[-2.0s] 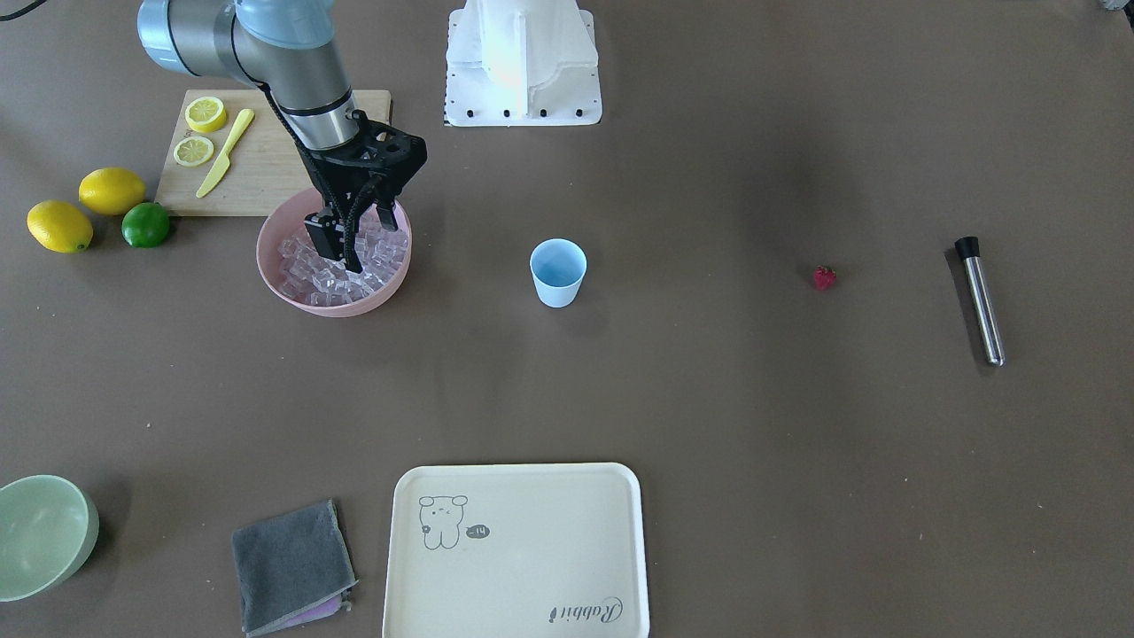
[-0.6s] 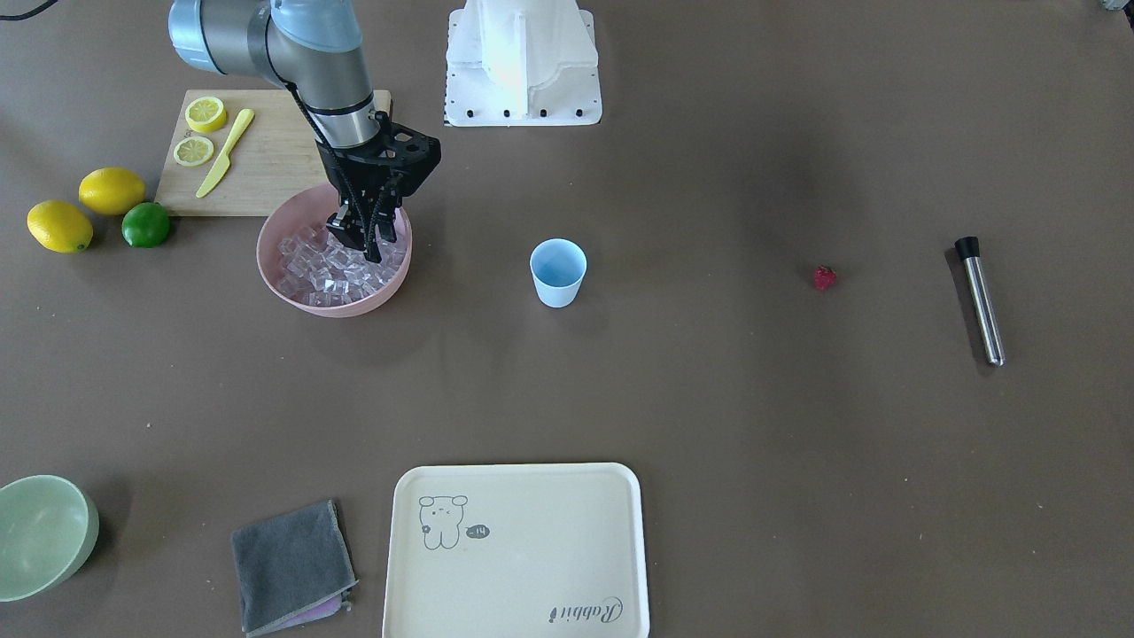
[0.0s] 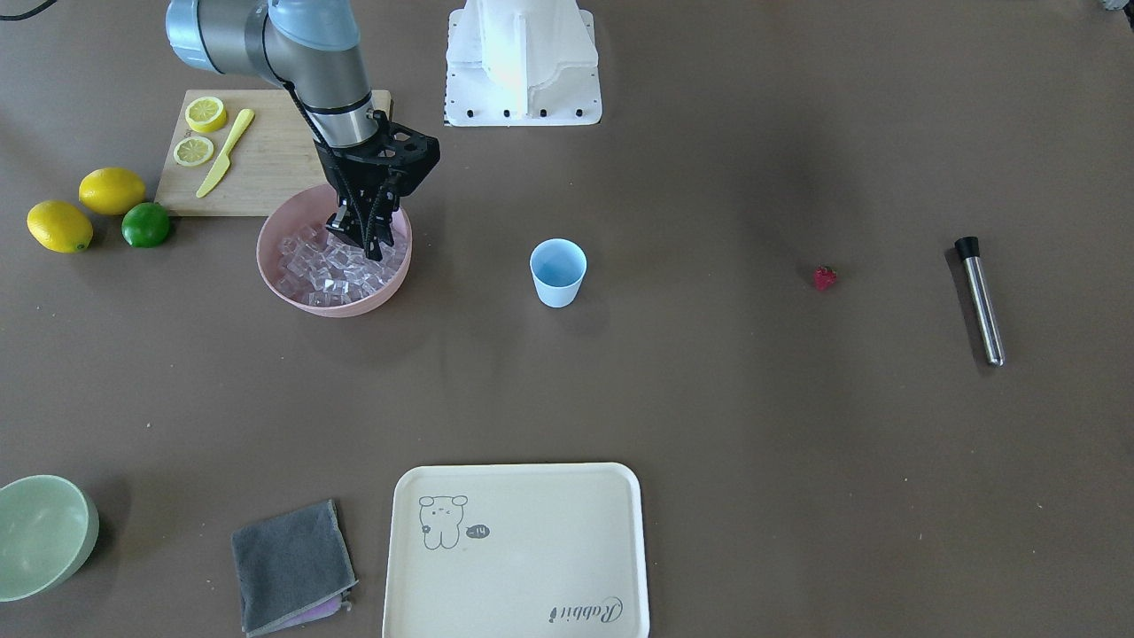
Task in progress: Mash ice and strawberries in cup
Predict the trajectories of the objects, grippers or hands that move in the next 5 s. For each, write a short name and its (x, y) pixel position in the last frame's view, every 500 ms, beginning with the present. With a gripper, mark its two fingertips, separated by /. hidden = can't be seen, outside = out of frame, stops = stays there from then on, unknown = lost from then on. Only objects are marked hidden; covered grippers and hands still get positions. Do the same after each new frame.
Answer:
clear ice cube: (383, 246) (433, 245) (483, 243) (510, 256) (536, 269) (557, 278) stops
robot's right gripper: (385, 252)/(374, 264) (396, 245)/(382, 257) (491, 232)/(475, 243) (566, 235)/(550, 245) (588, 240)/(571, 251) (588, 243)/(548, 266) (474, 264)/(415, 299) (376, 286)/(324, 328) (359, 273)/(312, 314) (388, 250)/(347, 287) (394, 252)/(357, 285)

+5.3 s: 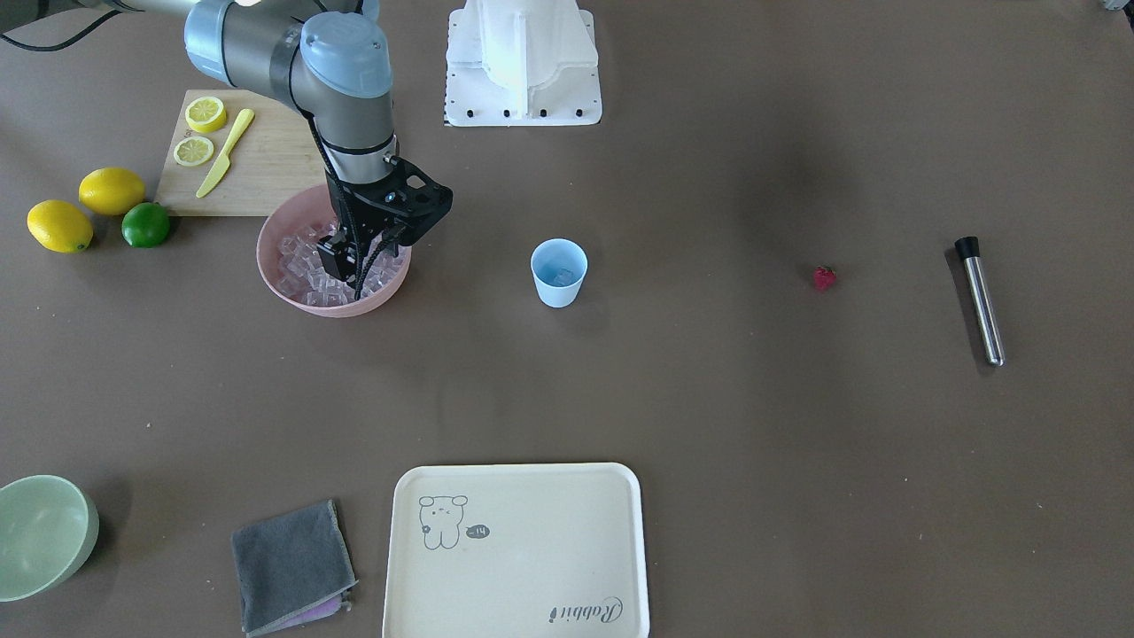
clear ice cube: (370, 276) (372, 276) (371, 276) (369, 275) (417, 257) (511, 252) (546, 256) (553, 266) (561, 275) stops
robot's left gripper: outside outside outside outside outside outside outside outside outside outside (1124, 238)/(1062, 234)
robot's right gripper: (392, 258)/(357, 289) (390, 265)/(357, 294) (380, 277)/(363, 291) (373, 271)/(361, 281) (417, 245)/(403, 255) (522, 234)/(508, 243) (561, 242)/(548, 250) (571, 243)/(555, 253) (573, 237)/(523, 266) (446, 296)/(381, 332) (262, 346)/(183, 396)

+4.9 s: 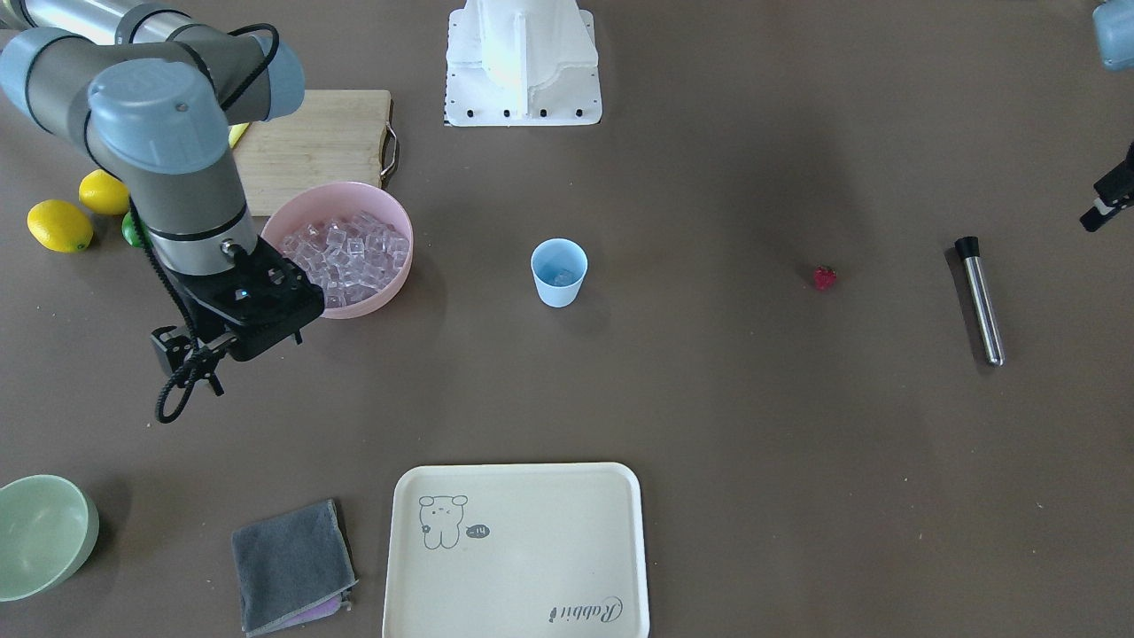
red strawberry: (822, 278) (822, 278) (822, 278) (822, 278) (821, 278) (789, 280) (728, 281) (655, 259) (593, 241) (582, 238) (576, 242)
robot's left gripper: outside/(1091, 227) (1013, 258)/(954, 256) (882, 272)/(826, 271) (851, 280)/(795, 278) (834, 286)/(800, 283) (813, 288)/(794, 286) (732, 293)/(711, 292) (641, 265)/(619, 264) (593, 247)/(571, 246) stops
robot's right gripper: (298, 341)/(221, 388) (135, 356)/(45, 413) (14, 360)/outside outside outside outside outside outside outside outside outside

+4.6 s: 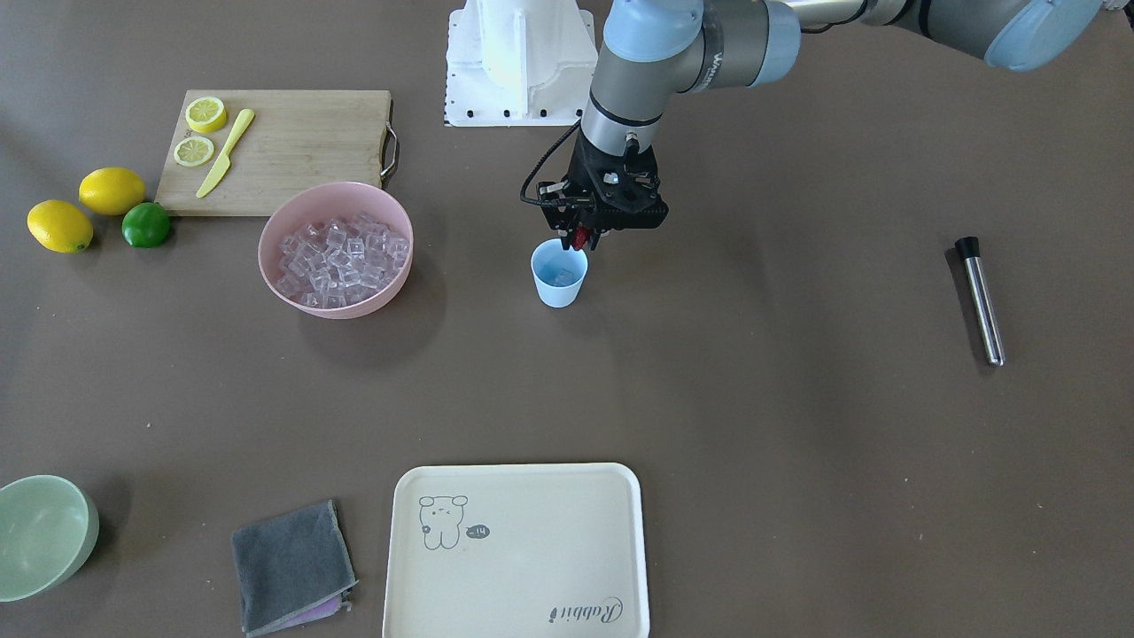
red strawberry: (579, 237) (575, 243) (571, 249) (567, 254) (566, 260) (564, 265) stops
robot's left gripper: (588, 246)/(566, 246) (586, 251)/(565, 251) (578, 258)/(556, 258) (579, 261)/(553, 261) (588, 262)/(547, 262) (639, 274)/(575, 275) (749, 294)/(687, 293) (909, 314)/(844, 312) (1044, 355)/(980, 350) (1066, 353)/(1009, 347) (1020, 333)/(968, 328)

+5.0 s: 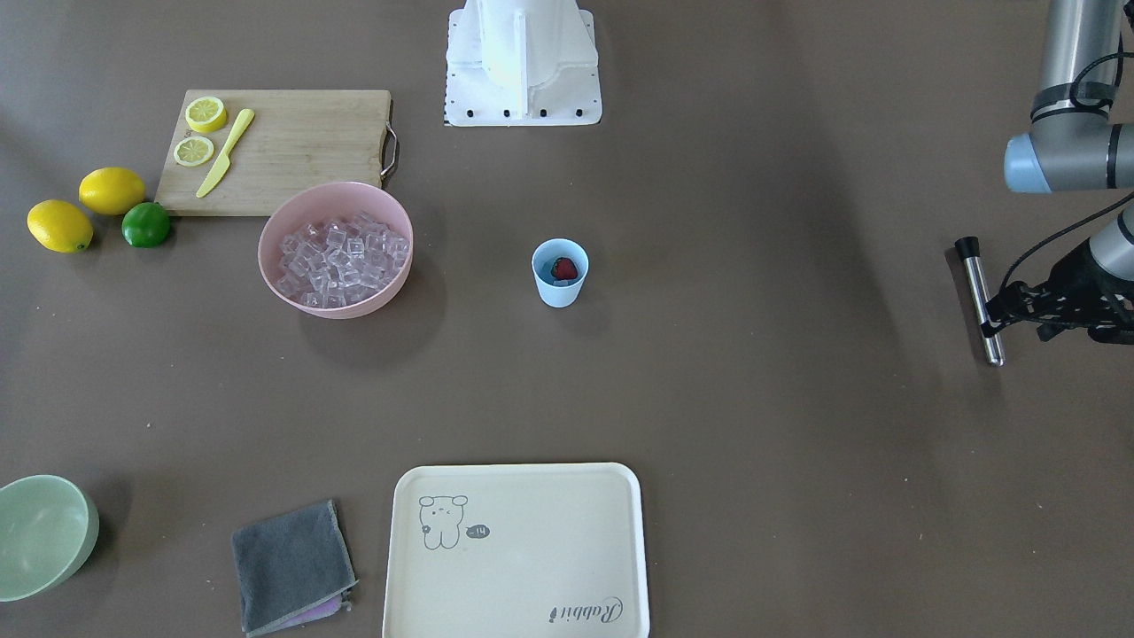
steel muddler with black tip: (980, 301) (976, 301) (967, 305) (956, 311) (929, 321) (776, 346) (693, 331) (625, 308) (588, 270) (570, 255) (564, 254)
robot's left gripper: (1018, 332)/(966, 328) (1003, 329)/(956, 324) (988, 326)/(971, 324) (976, 330)/(959, 327) (909, 370)/(891, 363) (780, 381)/(761, 372) (690, 372)/(670, 358) (631, 314)/(612, 294) (578, 269)/(562, 245) (577, 286)/(562, 262) (564, 279)/(550, 256)

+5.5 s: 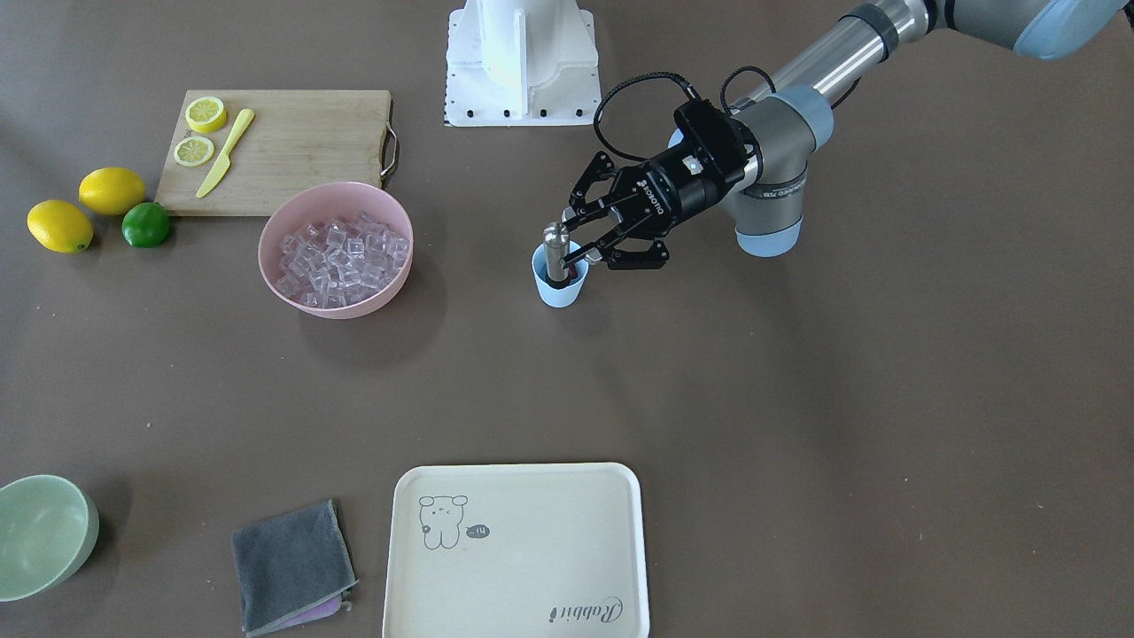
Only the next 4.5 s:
steel muddler with black tip: (558, 253) (561, 244) (563, 239) (561, 244) (561, 245) (562, 243) (570, 232) (616, 231) (753, 260) (890, 288)
robot's left gripper: (558, 263)/(545, 242) (570, 248)/(558, 228) (561, 238)/(549, 220) (561, 248)/(549, 230) (559, 236)/(547, 218) (563, 245)/(551, 227) (557, 243)/(545, 225) (592, 224)/(578, 203) (678, 277)/(659, 257) (897, 327)/(877, 318)

